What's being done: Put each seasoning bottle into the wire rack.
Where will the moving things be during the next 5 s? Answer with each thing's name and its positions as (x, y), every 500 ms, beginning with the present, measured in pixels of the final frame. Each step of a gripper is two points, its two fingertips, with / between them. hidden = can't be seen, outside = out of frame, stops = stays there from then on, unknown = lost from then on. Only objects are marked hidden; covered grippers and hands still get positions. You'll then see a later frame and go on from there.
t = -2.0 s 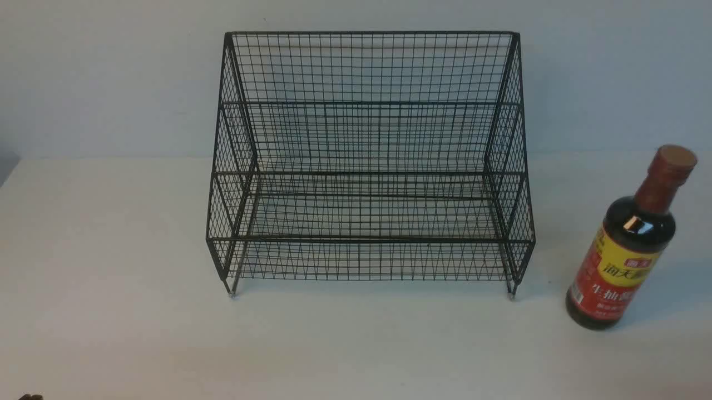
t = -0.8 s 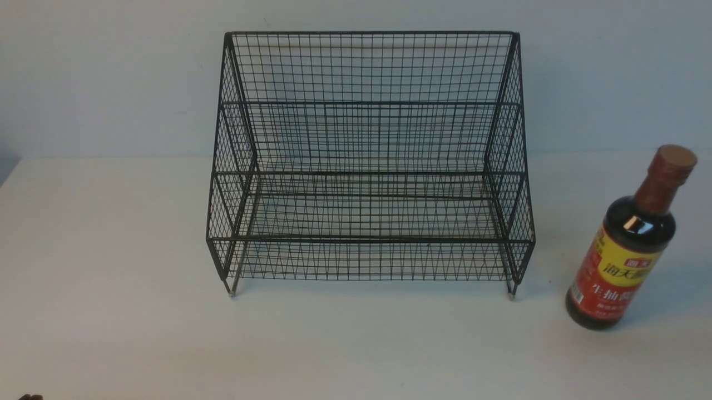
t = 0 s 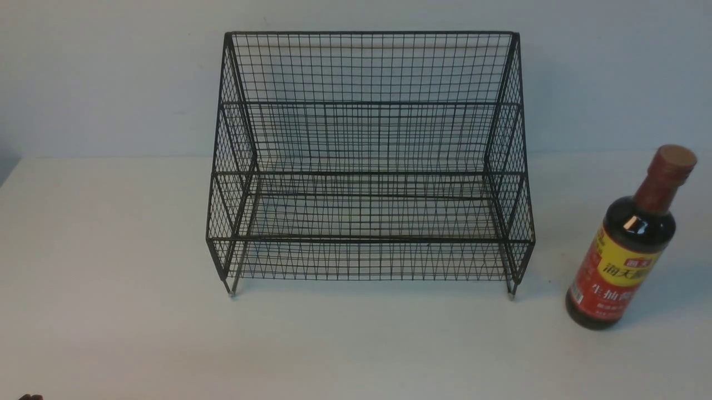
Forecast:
soy sauce bottle: (626, 243) (626, 243) (626, 243) (626, 243) (633, 237) (655, 191) (628, 80) (494, 52) (476, 87) (443, 117) (440, 143)
robot's right gripper: outside outside (665, 101)/outside (632, 148)/(695, 142) (623, 170)/(652, 166) (676, 78)/(707, 71) outside outside (445, 2)/outside (436, 32)/(455, 27) (428, 73)/(446, 68)

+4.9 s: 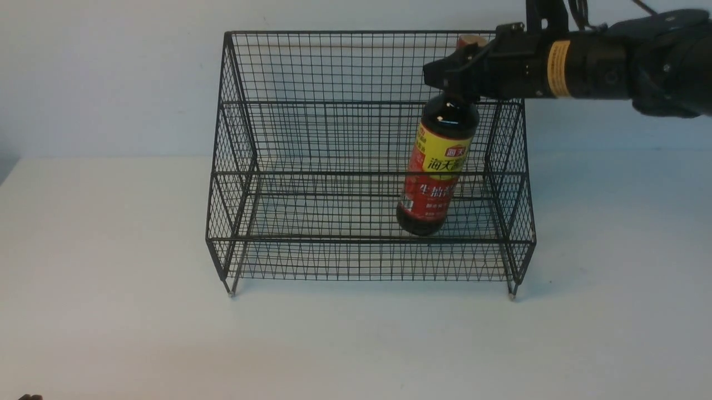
soy sauce bottle: (442, 142) (433, 144) (425, 145) stops
robot's right gripper: (429, 73)/(446, 68) (427, 74)/(445, 68) (407, 74)/(436, 65) (397, 56)/(428, 47) outside outside outside outside outside outside outside

